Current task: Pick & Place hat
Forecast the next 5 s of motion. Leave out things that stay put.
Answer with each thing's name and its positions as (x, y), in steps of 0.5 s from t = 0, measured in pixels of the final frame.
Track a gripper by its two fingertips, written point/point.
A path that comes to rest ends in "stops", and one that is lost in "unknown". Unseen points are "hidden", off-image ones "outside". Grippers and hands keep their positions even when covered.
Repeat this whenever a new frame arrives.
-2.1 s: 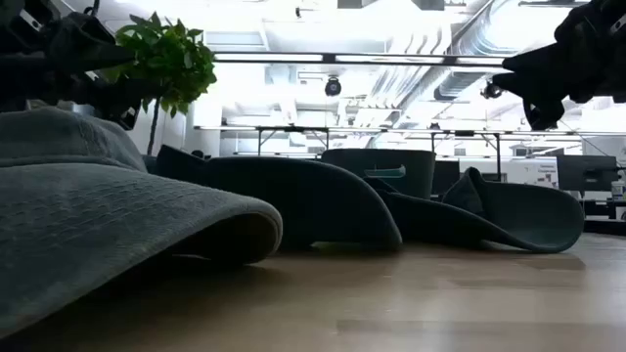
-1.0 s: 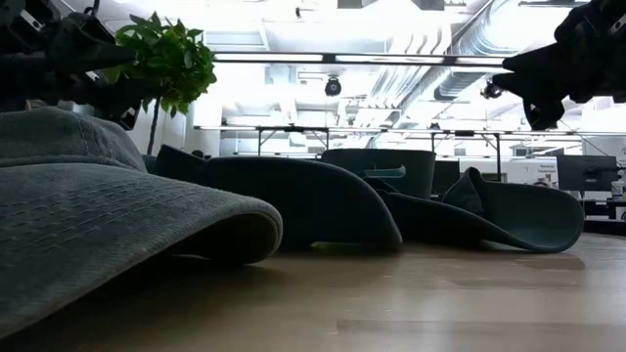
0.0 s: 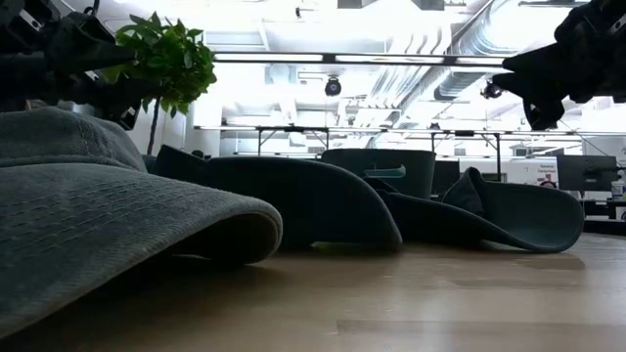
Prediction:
dark blue baseball cap: (137, 191) (137, 191) (137, 191) (137, 191) (137, 191) (137, 191) (137, 191) (137, 191) (137, 191) (142, 176) (154, 139)
robot's left gripper: (162, 80)/(139, 52) (163, 80)/(139, 52) (169, 82)/(152, 54) (173, 58)/(160, 29) (179, 69)/(167, 43) (170, 92)/(166, 72) (155, 149)/(171, 127) (144, 149)/(159, 129) (134, 170)/(147, 153) (135, 157)/(136, 156) (157, 105)/(157, 104)

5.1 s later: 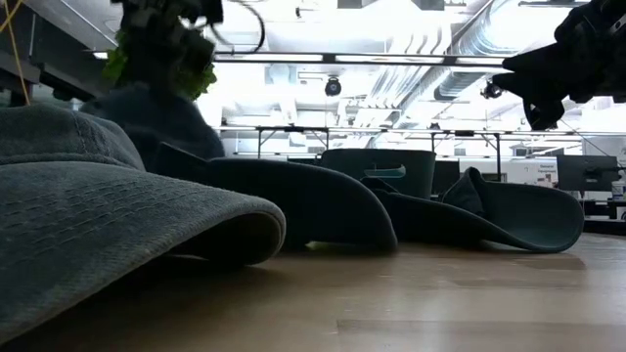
dark blue baseball cap: (156, 132) (209, 105) (255, 82) (269, 75) (272, 70) (270, 74) (273, 88) (280, 117) (270, 147) (274, 176) (271, 183)
robot's left gripper: (169, 87)/(170, 86) (223, 19)/(223, 19) (262, 13)/(262, 13) (270, 6)/(270, 6) (271, 4)/(271, 4) (269, 13)/(269, 13) (280, 19)/(280, 19) (273, 63)/(273, 63) (270, 88)/(270, 88) (285, 116)/(285, 116) (276, 135)/(276, 135)
robot's right gripper: (502, 65)/(493, 78) (502, 65)/(493, 78) (502, 65)/(493, 78) (502, 65)/(493, 78) (494, 65)/(488, 78) (496, 63)/(489, 77) (496, 54)/(489, 69) (496, 53)/(489, 68) (496, 54)/(489, 69) (495, 55)/(488, 70) (493, 58)/(487, 73)

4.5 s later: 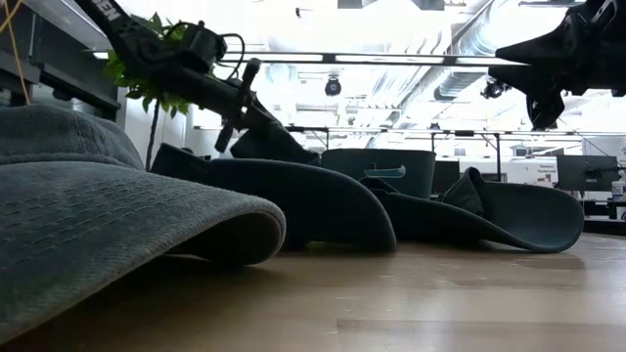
dark blue baseball cap: (274, 176) (271, 183) (267, 189) (258, 192) (250, 193) stops
robot's left gripper: (285, 116)/(285, 116) (276, 135)/(276, 135) (270, 148)/(270, 148) (272, 154)/(272, 154) (260, 165)/(261, 165) (255, 170)/(255, 169) (254, 170)/(261, 166) (257, 169)/(272, 154) (258, 163)/(273, 147) (259, 152)/(274, 139) (259, 155)/(278, 139)

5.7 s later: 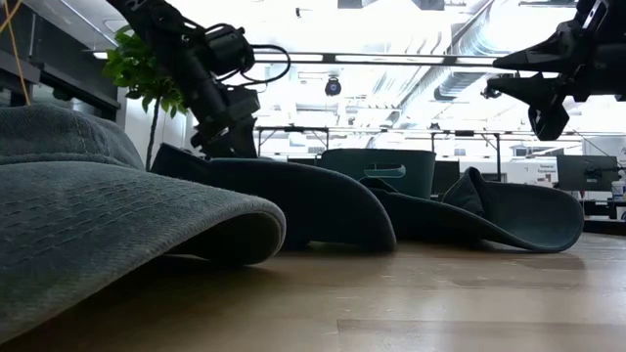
black baseball cap: (471, 214) (471, 214) (471, 214) (471, 214) (471, 214) (471, 214) (471, 214) (471, 214) (472, 215) (470, 180) (467, 144)
robot's left gripper: (242, 162)/(259, 156) (231, 170)/(244, 158) (219, 135)/(232, 115) (211, 132)/(222, 111) stops
robot's right gripper: (493, 65)/(487, 82) (493, 67)/(487, 84) (493, 66)/(488, 82) (488, 55)/(488, 68) (493, 110)/(503, 121) (471, 145)/(495, 163) (454, 158)/(479, 175) (456, 193)/(486, 208) (468, 199)/(486, 208) (484, 204)/(486, 205) (492, 178)/(495, 180)

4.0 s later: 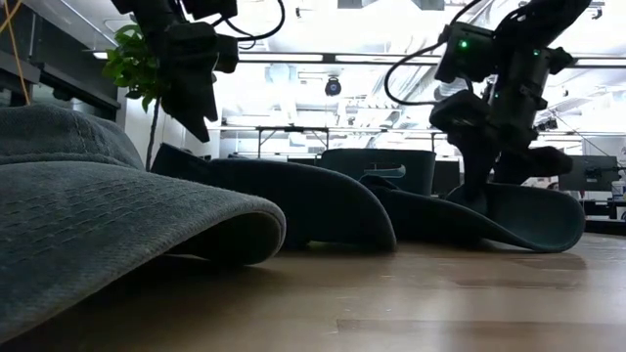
black baseball cap: (472, 215) (470, 180) (467, 144) (453, 108) (423, 68) (403, 44) (394, 41) (387, 41) stops
robot's left gripper: (210, 128)/(217, 108) (210, 128)/(218, 108) (209, 128)/(219, 107) (227, 116)/(238, 82) (274, 73)/(283, 20) (307, 33)/outside (305, 28)/outside (309, 8)/outside (333, 5)/outside (347, 16)/outside (348, 8)/outside
robot's right gripper: (468, 199)/(486, 208) (484, 204)/(486, 205) (492, 178)/(495, 180) (453, 67)/(454, 69) (430, 26)/(430, 26) (421, 12)/(421, 11) (416, 11)/(416, 11) (405, 10)/(405, 10) stops

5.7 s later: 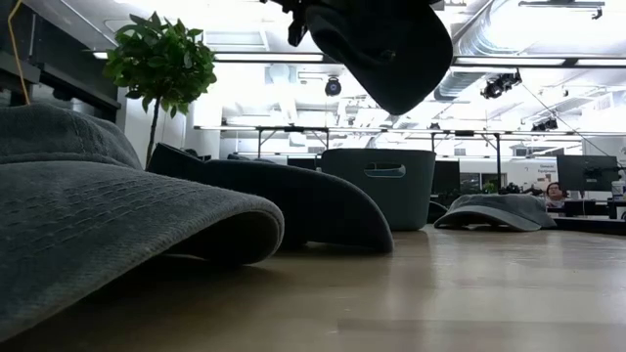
black baseball cap: (383, 45) (360, 67) (329, 77) (294, 87) (277, 117) (276, 135) (277, 150) (275, 164) (273, 170) (272, 174) (271, 179)
robot's left gripper: (350, 1)/(350, 0) (347, 5)/(347, 5) (323, 37)/(323, 37) (296, 40)/(296, 40) (291, 85)/(291, 85) (286, 95)/(286, 95) (290, 105)/(290, 105) (287, 130)/(287, 130) (285, 133)/(285, 133) (282, 136)/(282, 136) (276, 157)/(276, 157)
robot's right gripper: (401, 12)/(404, 13) outside outside outside/(439, 10) (439, 22)/(442, 34) stops

